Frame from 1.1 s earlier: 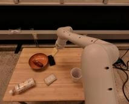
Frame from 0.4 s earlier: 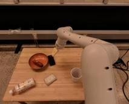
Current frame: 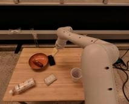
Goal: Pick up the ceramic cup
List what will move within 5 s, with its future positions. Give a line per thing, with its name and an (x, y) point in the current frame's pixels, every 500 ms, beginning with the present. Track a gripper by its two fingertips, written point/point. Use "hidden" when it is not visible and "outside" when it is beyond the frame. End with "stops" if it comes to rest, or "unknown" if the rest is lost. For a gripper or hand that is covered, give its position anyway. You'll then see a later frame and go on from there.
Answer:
robot's right gripper: (52, 56)/(61, 50) (52, 56)/(61, 50) (52, 56)/(61, 50) (52, 56)/(61, 50) (56, 58)/(65, 51) (59, 65)/(69, 58) (59, 74)/(71, 66) (62, 79)/(73, 71) (64, 81)/(75, 74) (69, 79)/(74, 76) (71, 76)/(73, 75)

